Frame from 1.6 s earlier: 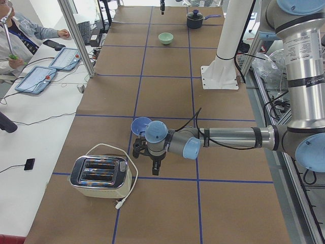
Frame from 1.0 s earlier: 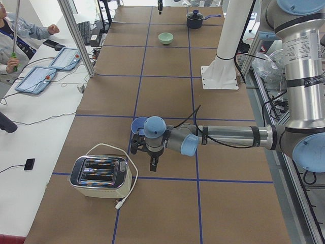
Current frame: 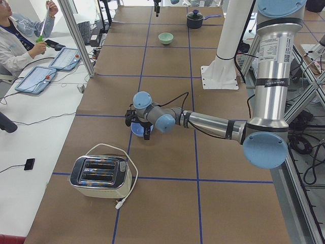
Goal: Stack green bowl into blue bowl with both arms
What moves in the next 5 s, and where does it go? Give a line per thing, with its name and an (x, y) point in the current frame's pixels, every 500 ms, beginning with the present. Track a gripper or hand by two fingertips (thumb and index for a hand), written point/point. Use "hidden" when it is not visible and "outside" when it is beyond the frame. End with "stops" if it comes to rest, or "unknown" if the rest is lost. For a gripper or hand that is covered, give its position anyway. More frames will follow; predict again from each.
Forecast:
blue bowl: (142, 126) (142, 126) (142, 126) (142, 126) (142, 126) (142, 126) (142, 121) (144, 110) (147, 96) (150, 85) (156, 79)
reacher stick with green handle: (45, 20) (51, 25) (57, 30) stops
hand on the left: (42, 43)/(47, 45) (44, 45)/(49, 47) (46, 46)/(51, 49) (46, 47)/(51, 50) stops
robot's left gripper: (148, 138)/(150, 124) (141, 140)/(142, 127) (141, 139)/(142, 127) (142, 134)/(143, 128) (142, 134)/(143, 129) (143, 134)/(144, 129) (144, 127)/(144, 127) (143, 120)/(143, 119) (148, 104)/(148, 104) (155, 89)/(155, 88) (163, 84)/(163, 83)
robot's right gripper: (157, 16)/(155, 11) (158, 17)/(156, 12) (159, 19)/(157, 14) (161, 21)/(159, 18) (162, 23)/(160, 20) (163, 25)/(160, 22) (163, 27)/(160, 25) (163, 29)/(161, 27) (166, 35)/(163, 32) (167, 37)/(164, 35) (167, 36)/(165, 35)

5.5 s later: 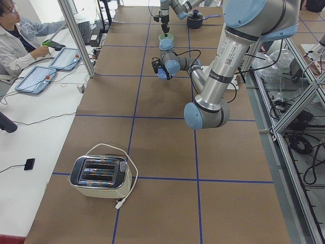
green bowl: (166, 38) (166, 37) (166, 36) (162, 34) (158, 32) (158, 35) hidden hidden hidden hidden hidden
robot's left gripper: (168, 80)/(168, 79) (169, 77)/(169, 77) (169, 77)/(169, 77) (169, 78)/(169, 77) (169, 78)/(169, 78) (170, 78)/(169, 76) (168, 78)/(166, 72) (163, 80)/(162, 73) (160, 86)/(160, 79) stops
robot's right gripper: (166, 36)/(165, 35) (166, 35)/(165, 35) (164, 33)/(164, 33) (159, 29)/(159, 29) (157, 30)/(157, 30) (157, 34)/(157, 34) (158, 41)/(158, 41) (160, 50)/(160, 50) (160, 57)/(160, 57) (161, 60)/(161, 60) (163, 61)/(163, 61)

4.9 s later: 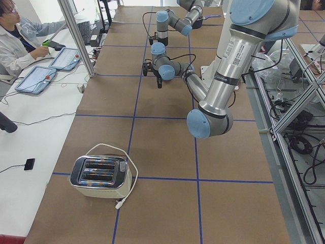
robot's left gripper: (160, 88)/(159, 81) (160, 88)/(160, 81) (160, 88)/(160, 81) (160, 88)/(160, 81) (160, 88)/(159, 81) (156, 89)/(156, 81) (148, 100)/(150, 92) (142, 116)/(146, 107) (143, 134)/(148, 123) (148, 152)/(152, 137) (151, 166)/(155, 151)
robot's right gripper: (163, 61)/(163, 61) (164, 62)/(164, 62) (164, 63)/(164, 63) (165, 65)/(164, 62) (164, 62)/(162, 57) (157, 48)/(156, 43) (153, 36)/(153, 31) (155, 28)/(154, 23) (158, 21)/(157, 16) (159, 11)/(160, 7) (162, 7)/(163, 3)

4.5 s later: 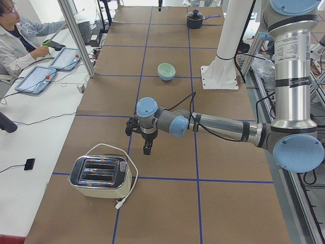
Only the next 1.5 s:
robot's left gripper: (148, 152)/(153, 138) (151, 167)/(155, 151) (154, 172)/(157, 155) (154, 173)/(157, 157)

